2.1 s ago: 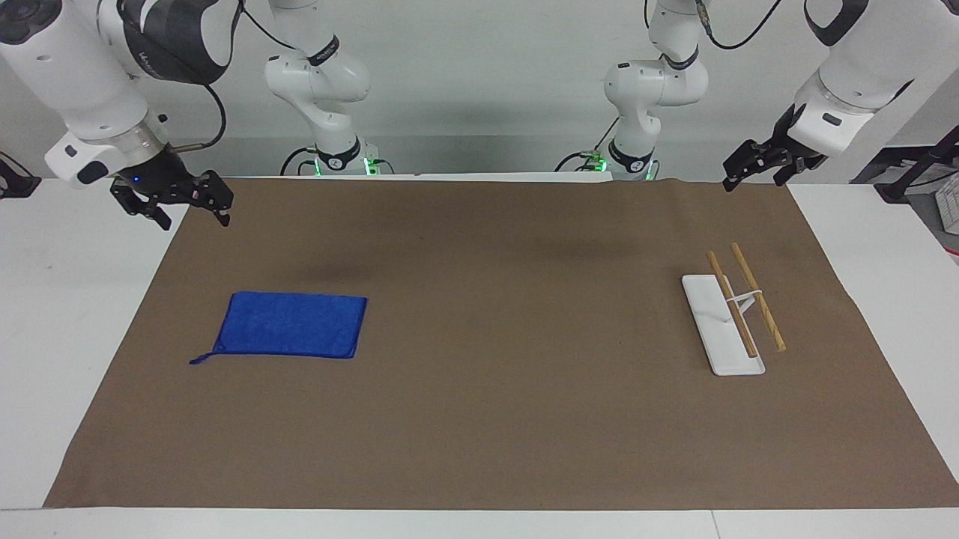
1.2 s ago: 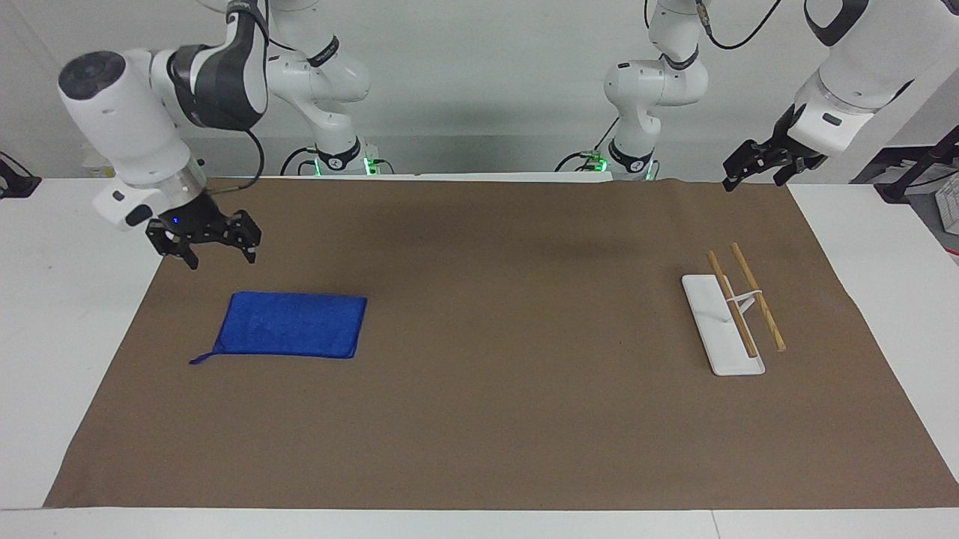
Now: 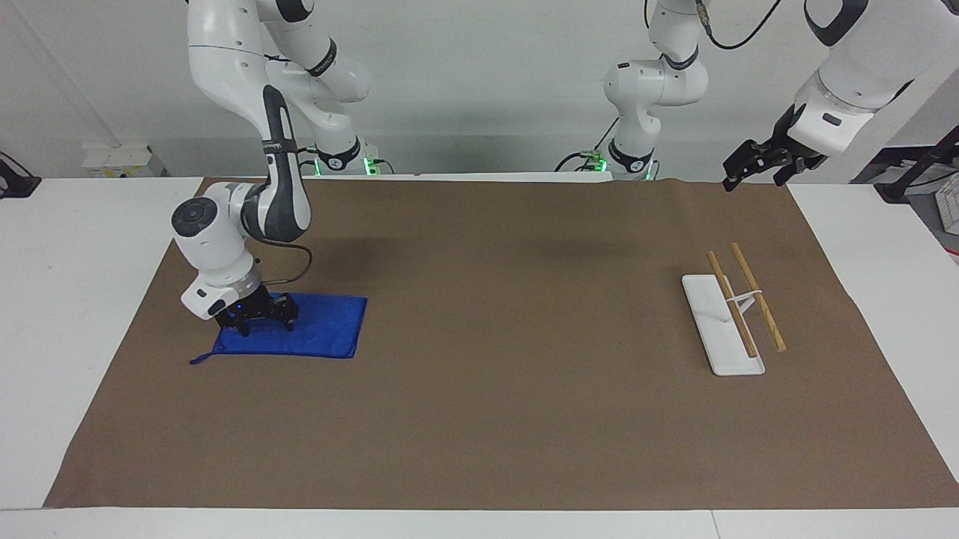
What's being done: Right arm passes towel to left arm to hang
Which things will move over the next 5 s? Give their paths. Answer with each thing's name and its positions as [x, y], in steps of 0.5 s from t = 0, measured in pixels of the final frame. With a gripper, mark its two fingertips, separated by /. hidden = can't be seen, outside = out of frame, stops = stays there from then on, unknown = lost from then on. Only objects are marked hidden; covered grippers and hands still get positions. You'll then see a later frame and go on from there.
blue towel: [291, 325] [291, 326] [297, 317] [358, 285] [437, 261] [517, 247] [565, 234] stops
robot's left gripper: [730, 187]/[777, 181] [730, 187]/[777, 181] [730, 187]/[777, 181] [730, 187]/[777, 181] [729, 186]/[774, 178] [689, 214]/[710, 189] [658, 252]/[638, 215] [609, 236]/[592, 201] [608, 249]/[583, 218] [619, 269]/[590, 240] [592, 266]/[579, 250]
robot's right gripper: [249, 334]/[289, 329] [264, 334]/[274, 332] [265, 318]/[269, 317] [345, 279]/[348, 279] [434, 253]/[437, 254] [519, 236]/[521, 238] [559, 223]/[560, 225] stops

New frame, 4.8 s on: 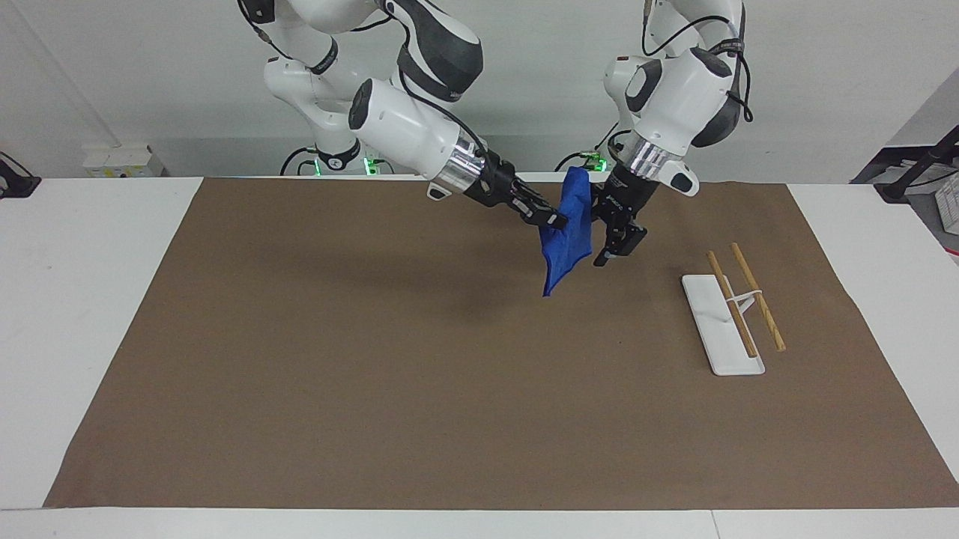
blue towel: [568, 232] [572, 236] [575, 238] [587, 270] [634, 291] [672, 306] [723, 315] [749, 315] [767, 316] [769, 313] [764, 308]
robot's left gripper: [600, 266]/[578, 241] [587, 261]/[585, 258] [593, 262]/[592, 262] [607, 270]/[606, 269] [674, 291]/[673, 291] [700, 301]/[699, 300] [756, 308]/[755, 308] [788, 309]/[787, 309] [826, 304]/[825, 303] [826, 299]/[825, 299] [812, 290]/[811, 290]
robot's right gripper: [562, 222]/[563, 224] [562, 222]/[563, 224] [562, 222]/[563, 224] [540, 220]/[554, 233] [416, 247]/[459, 254] [262, 268]/[312, 267] [164, 236]/[220, 237] [165, 224]/[222, 225] stops

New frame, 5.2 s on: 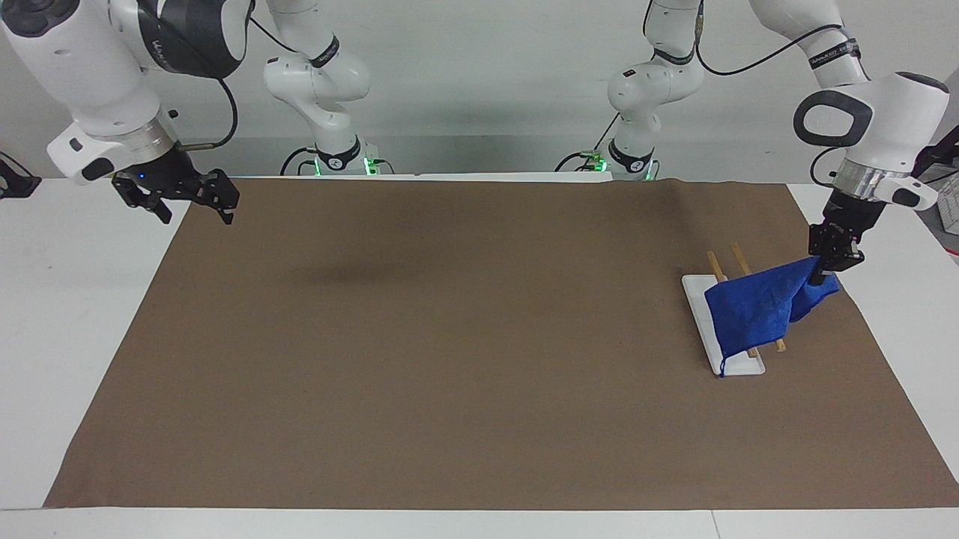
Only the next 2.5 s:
blue towel: [763, 305] [760, 304] [740, 314] stops
robot's left gripper: [818, 282]/[817, 281] [815, 278]/[813, 275] [816, 277]/[803, 261] [809, 257]/[816, 231] [757, 206]/[801, 193] [743, 210]/[793, 207]

